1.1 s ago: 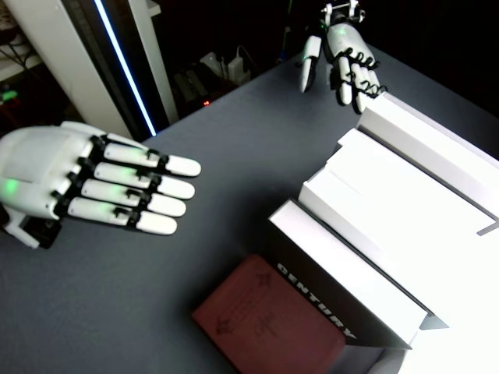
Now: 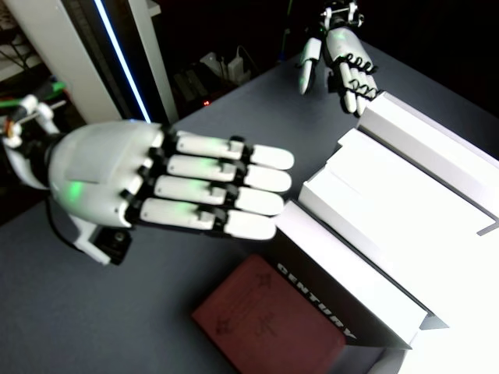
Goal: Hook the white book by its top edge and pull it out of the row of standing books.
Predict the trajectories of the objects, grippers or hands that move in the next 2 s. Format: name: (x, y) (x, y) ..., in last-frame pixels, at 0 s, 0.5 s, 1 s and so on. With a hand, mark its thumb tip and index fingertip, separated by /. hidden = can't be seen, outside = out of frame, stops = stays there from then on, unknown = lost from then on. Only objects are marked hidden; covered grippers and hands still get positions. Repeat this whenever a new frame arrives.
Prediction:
white book: (360, 253) (360, 253) (349, 242) (320, 212) (302, 195)
left robot hand: (201, 142)/(293, 161) (240, 147)/(328, 174) (246, 139)/(325, 167) (202, 109)/(267, 132) (176, 91)/(232, 111)
right robot hand: (302, 93)/(351, 111) (300, 93)/(347, 113) (300, 91)/(347, 112) (302, 86)/(353, 107) (303, 83)/(357, 104)

